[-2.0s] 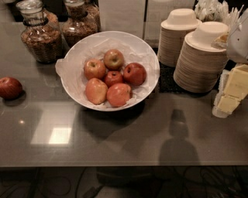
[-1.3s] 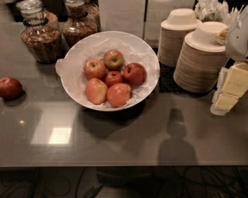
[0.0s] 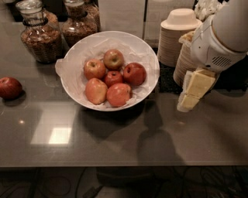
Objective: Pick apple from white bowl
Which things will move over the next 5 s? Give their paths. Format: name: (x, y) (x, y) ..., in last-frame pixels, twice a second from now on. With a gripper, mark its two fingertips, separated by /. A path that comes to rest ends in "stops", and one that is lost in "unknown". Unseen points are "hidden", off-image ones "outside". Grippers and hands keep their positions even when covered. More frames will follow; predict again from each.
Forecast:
robot gripper: (182, 109)/(180, 40) (157, 97)/(157, 29) (145, 91)/(147, 24) (140, 87)/(143, 21) (135, 84)/(139, 19) (127, 82)/(133, 20) (119, 82)/(124, 25) (116, 83)/(121, 28) (114, 84)/(117, 31) (114, 83)/(117, 32) (113, 83)/(117, 34)

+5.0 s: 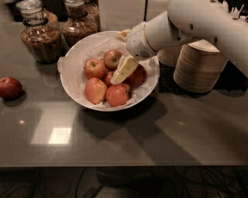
robot gripper: (113, 83)/(117, 34) (110, 70)/(112, 44) (110, 59)/(113, 43) (110, 67)/(113, 43) (110, 75)/(112, 43) (112, 81)/(115, 34) (112, 82)/(115, 31) (110, 79)/(115, 34) (113, 81)/(116, 29) (112, 79)/(116, 32) (109, 72)/(113, 39)

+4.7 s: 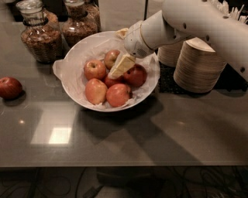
robot gripper: (110, 77)/(115, 34) (109, 70)/(112, 42) (109, 67)/(111, 45) (109, 71)/(112, 41) (112, 78)/(117, 34) (114, 80)/(120, 34) (114, 77)/(119, 40) (115, 74)/(119, 45) (112, 71)/(116, 45) (110, 69)/(114, 46) (110, 73)/(116, 43)

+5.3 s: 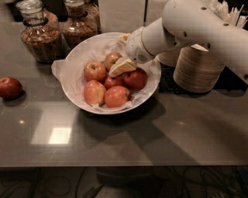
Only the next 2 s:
robot gripper: (111, 75)/(117, 39) (110, 74)/(114, 46) (109, 73)/(113, 48) stops

